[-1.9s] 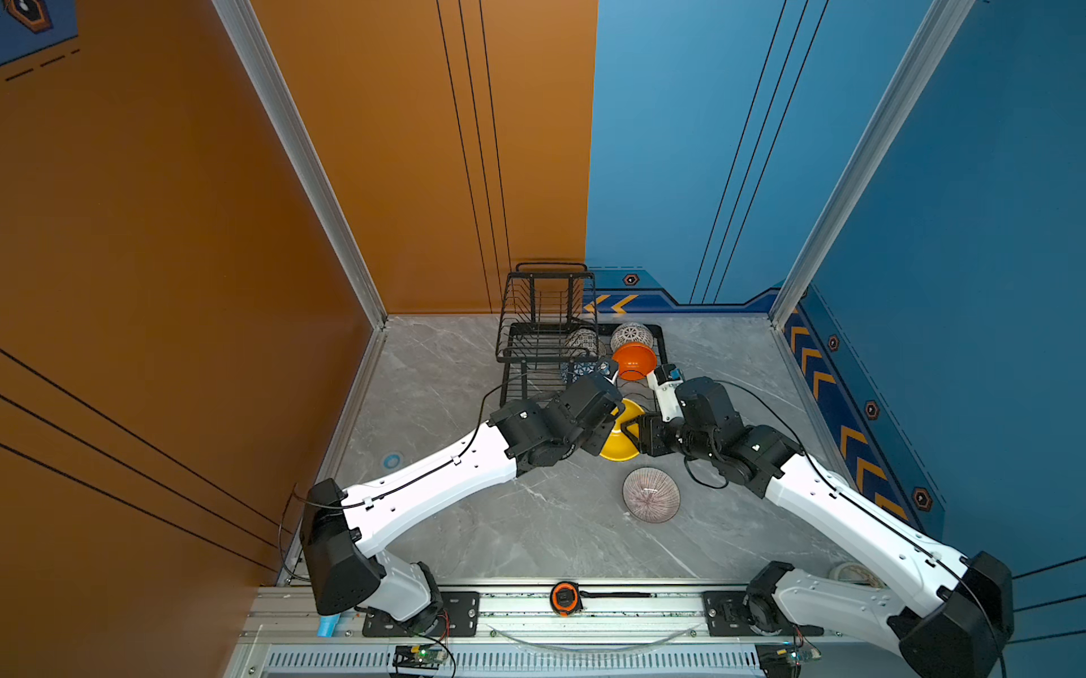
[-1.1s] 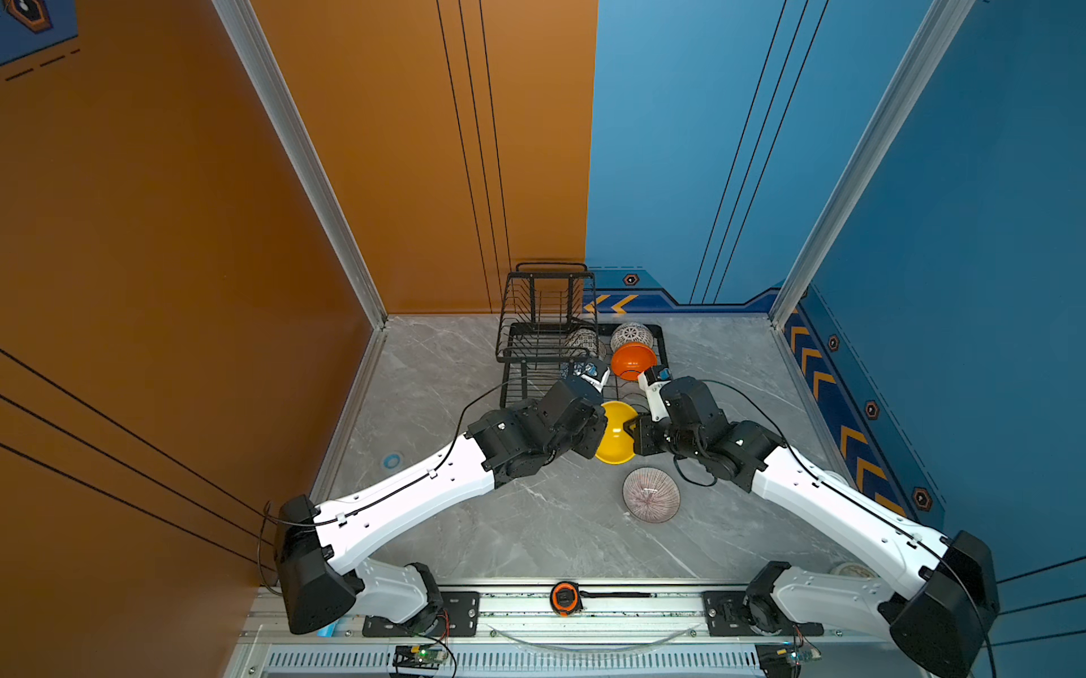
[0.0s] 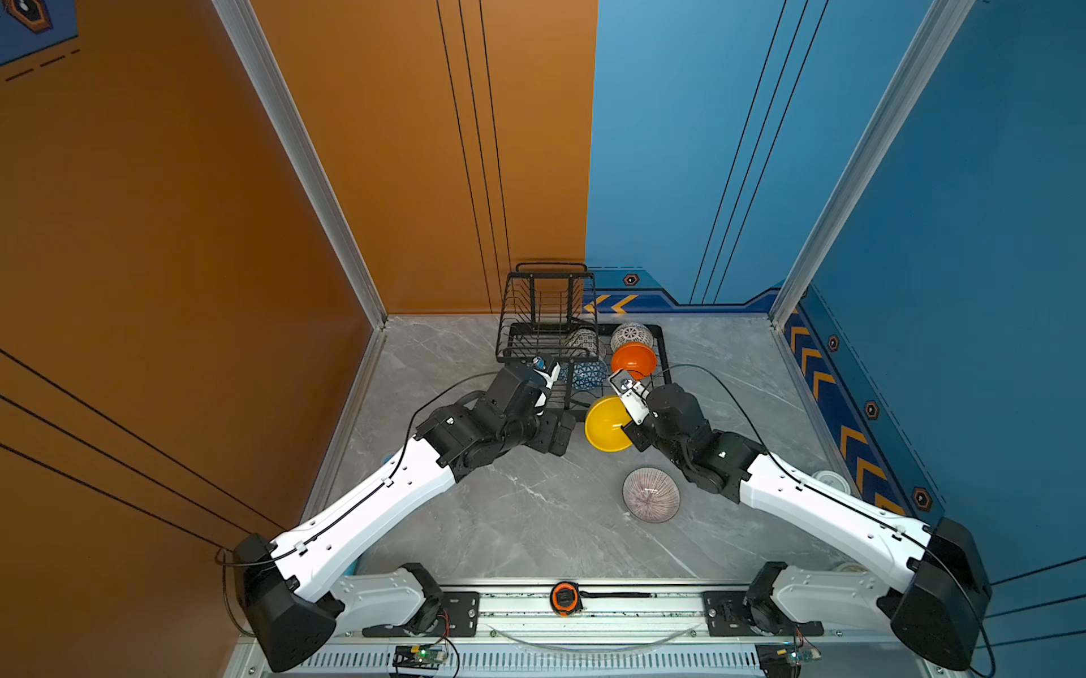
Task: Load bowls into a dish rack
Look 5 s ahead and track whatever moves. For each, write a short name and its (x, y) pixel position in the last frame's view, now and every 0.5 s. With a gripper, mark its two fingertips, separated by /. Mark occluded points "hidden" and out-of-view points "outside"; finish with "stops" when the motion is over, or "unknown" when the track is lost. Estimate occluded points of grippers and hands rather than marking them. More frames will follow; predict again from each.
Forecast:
yellow bowl: (611, 424) (609, 408) (623, 397) (621, 393) (620, 389) (615, 386) (603, 385) (597, 386) (593, 386) stops
robot's left gripper: (530, 407)/(573, 425) (521, 411)/(564, 427) (516, 414)/(559, 430) (513, 414)/(556, 430) stops
robot's right gripper: (627, 400)/(629, 398) (623, 382)/(625, 379) (632, 373)/(633, 371) (642, 362)/(642, 360) (632, 363)/(632, 360) (623, 356)/(623, 354) (615, 356)/(615, 354) (611, 358)/(612, 356) (609, 358)/(610, 356) (604, 362)/(605, 360) (599, 362)/(601, 360)

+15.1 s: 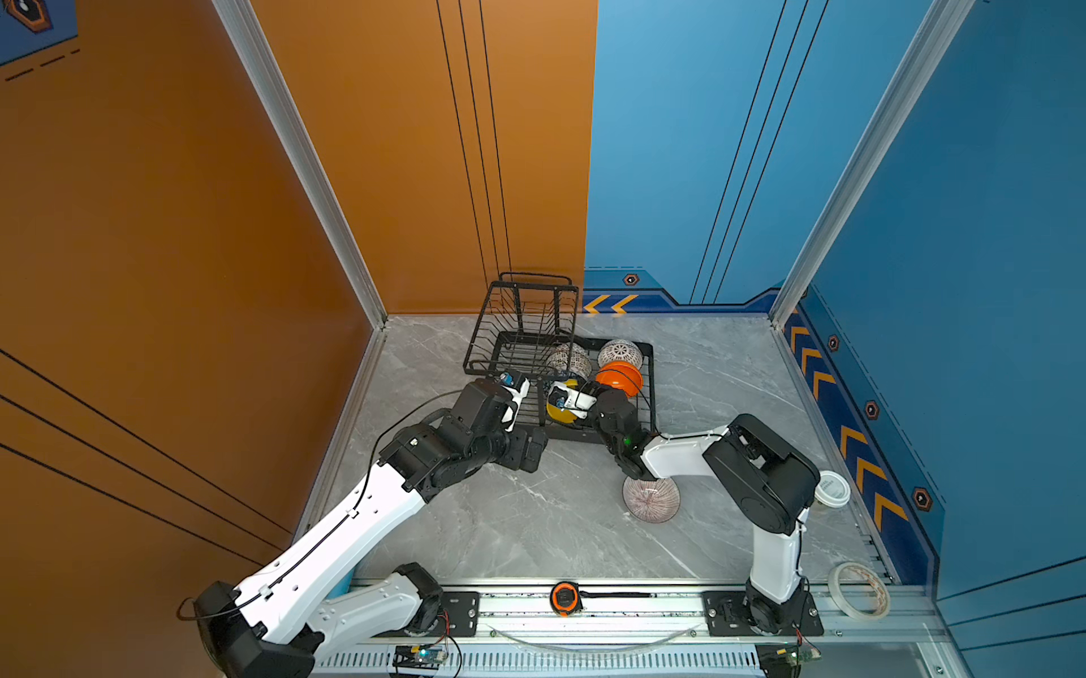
robot's right gripper: (581, 381)/(581, 380) (590, 379)/(591, 377) (577, 380)/(578, 379) (574, 376)/(574, 375) (572, 379)/(573, 378) (571, 383)/(571, 382) (566, 387)/(567, 386) (554, 400)/(557, 394) (560, 405)/(567, 391) (564, 407)/(575, 385) (578, 411)/(600, 373)

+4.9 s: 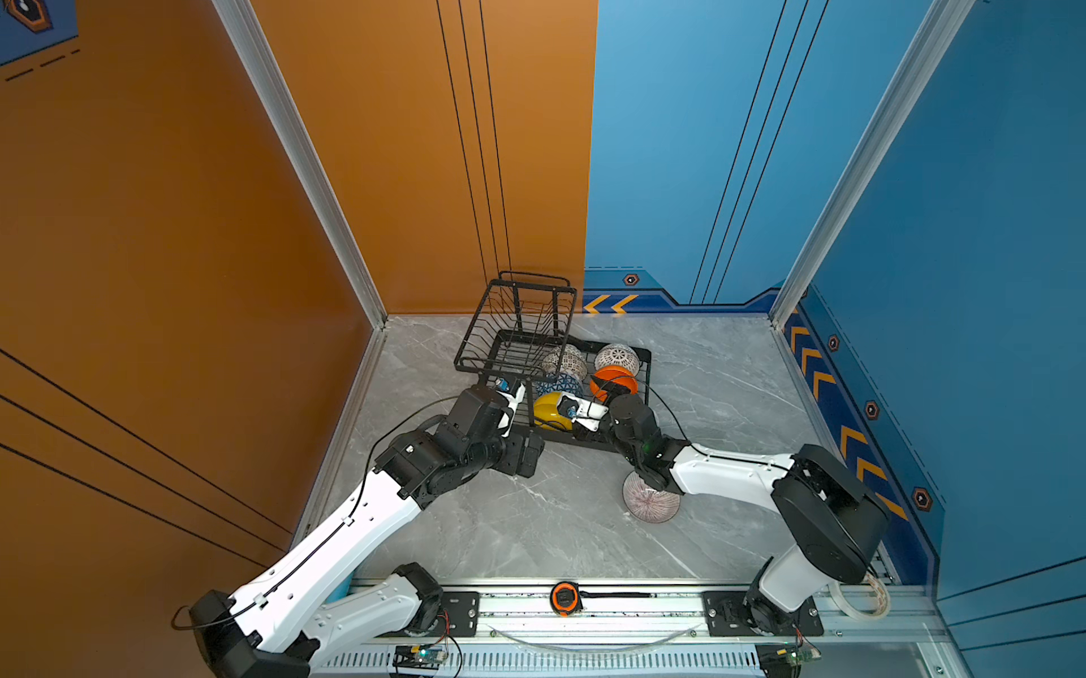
pink striped bowl: (650, 495) (650, 495) (650, 495) (650, 495) (652, 495) (652, 497) (657, 505) (655, 507) (653, 483) (615, 433) (610, 424)
robot's left gripper: (499, 431)/(542, 446) (508, 432)/(551, 449) (557, 453)/(597, 478) (589, 469)/(629, 492) (614, 479)/(643, 496) (627, 487)/(644, 498) (636, 492)/(638, 494) (635, 492)/(637, 493) (630, 464)/(633, 465) (587, 420)/(589, 420) (584, 411)/(586, 411)
robot's right gripper: (574, 411)/(593, 377) (614, 404)/(653, 373) (670, 400)/(718, 390) (664, 404)/(709, 396) (663, 405)/(708, 397) (665, 404)/(711, 396) (666, 404)/(711, 396) (674, 403)/(720, 397) (680, 399)/(724, 396) (645, 401)/(685, 388) (627, 411)/(660, 403)

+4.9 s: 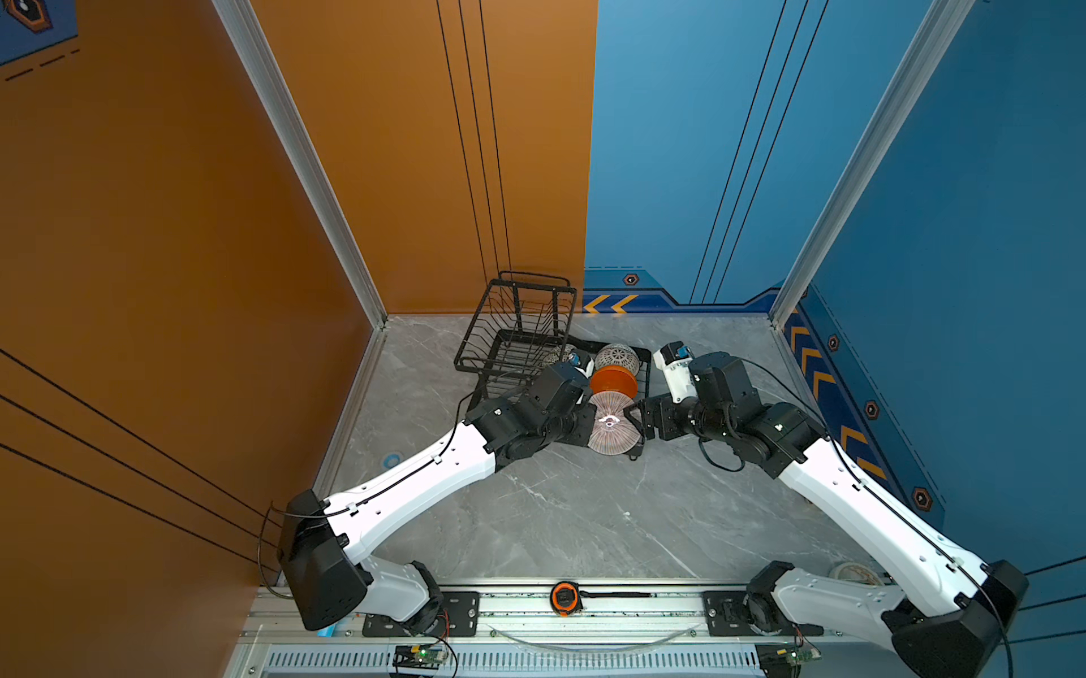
pink striped bowl: (611, 424) (608, 424) (606, 425) (607, 425) (618, 414) (619, 395) (615, 393) (613, 400) (612, 405) stops
robot's left gripper: (585, 411)/(588, 411) (582, 414)/(584, 415) (580, 412)/(582, 413) (576, 412)/(584, 415) (535, 417)/(578, 436) (506, 428)/(550, 444) stops
robot's right gripper: (627, 411)/(664, 401) (622, 419)/(641, 415) (620, 420)/(627, 418) (622, 420)/(625, 420) (641, 403)/(645, 402) (646, 380)/(649, 378) (628, 380)/(630, 378) (622, 386)/(624, 385) (620, 391)/(621, 389) (620, 399)/(621, 397) (618, 402)/(621, 398)

